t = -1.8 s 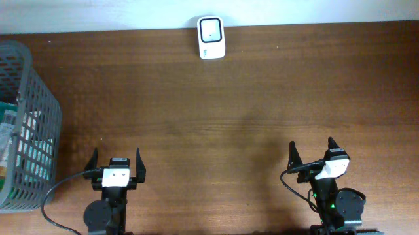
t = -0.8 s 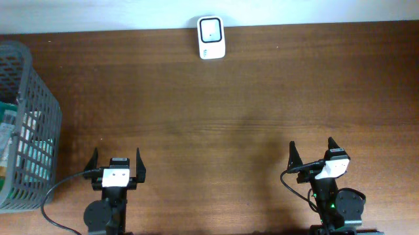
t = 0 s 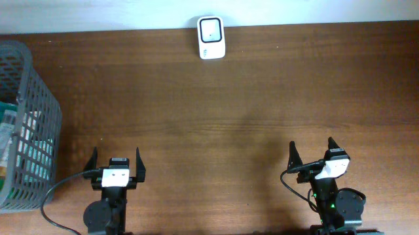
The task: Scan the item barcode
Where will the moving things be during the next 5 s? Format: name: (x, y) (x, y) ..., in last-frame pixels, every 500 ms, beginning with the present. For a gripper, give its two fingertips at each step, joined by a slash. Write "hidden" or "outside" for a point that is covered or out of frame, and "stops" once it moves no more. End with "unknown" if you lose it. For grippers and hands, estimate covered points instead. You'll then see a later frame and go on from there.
robot's left gripper: (98, 148)/(135, 148) (98, 148)/(135, 148) (95, 145)/(133, 144) (97, 106)/(137, 112) (108, 84)/(143, 89) outside/(21, 82) outside outside outside/(4, 177) outside/(7, 182) (2, 212)/(14, 186)

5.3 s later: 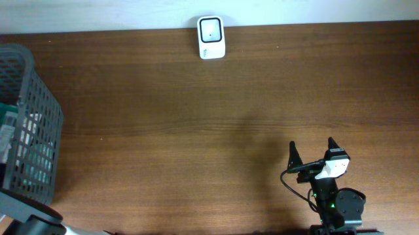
small jar with green lid: hidden hidden hidden (72, 65) (205, 95) (239, 118) (244, 121) stops
robot's left gripper: outside/(13, 184) (4, 206)/(15, 184) outside (67, 67)/(93, 54) (201, 98)/(221, 99) (230, 115)/(248, 119) (236, 116)/(255, 121) (234, 115)/(261, 122) (203, 67)/(236, 69) (26, 42)/(59, 19) outside

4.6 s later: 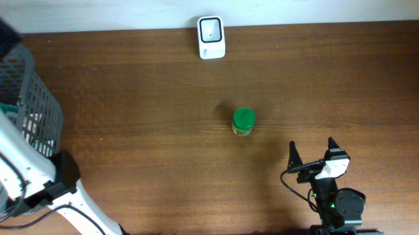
white tube with gold cap: (18, 144) (18, 144) (18, 144) (18, 144) (18, 144) (11, 124) (40, 101) (76, 93) (107, 92) (127, 91) (136, 94)
robot's left gripper: outside/(9, 31) outside outside/(24, 129) (8, 149)/(38, 137) (13, 153)/(34, 148) (22, 143)/(28, 142) outside (132, 81)/(141, 83) (116, 71)/(146, 78) (109, 77)/(135, 84) (135, 90)/(140, 91)

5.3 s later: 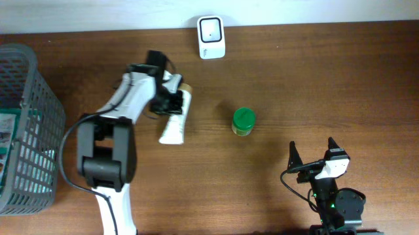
white tube with gold cap: (177, 115) (205, 126) (212, 129) stops
large green and white 3M packet: (14, 148) (14, 148) (14, 148) (14, 148) (14, 148) (14, 148) (13, 145) (8, 139) (45, 122) (126, 102) (158, 120)
robot's left gripper: (179, 113)/(182, 112) (196, 123)/(222, 123) (122, 42)/(158, 39) outside outside/(6, 137) outside/(16, 144) (1, 160)/(19, 154) (7, 153)/(7, 153) outside (109, 70)/(109, 70) (159, 123)/(159, 123)

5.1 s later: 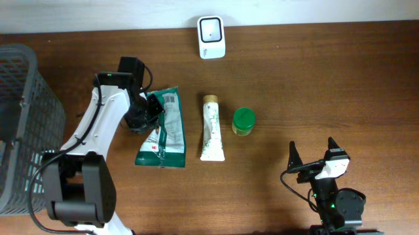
large green and white 3M packet: (162, 128) (167, 128) (177, 129) stops
small mint-green pouch: (41, 171) hidden hidden (41, 171) (41, 171) (41, 171) (40, 172) (38, 172) hidden (121, 84) (149, 130)
robot's left gripper: (159, 125)/(159, 125) (157, 124)/(162, 121) (78, 83)/(113, 66) outside (17, 169)/(34, 148) (28, 175)/(45, 156) (33, 173)/(46, 159) (27, 162)/(27, 161) outside (145, 77)/(146, 77) (147, 125)/(148, 124)

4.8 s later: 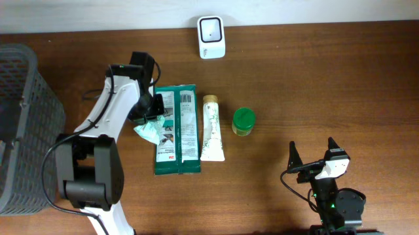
robot's left gripper: (152, 120)/(153, 120) (135, 129)/(155, 123) (138, 116)/(138, 116) (145, 130)/(145, 130) (156, 124)/(156, 124) (142, 119)/(142, 119) (150, 122)/(150, 122) (89, 64)/(99, 59) outside outside outside/(5, 139)

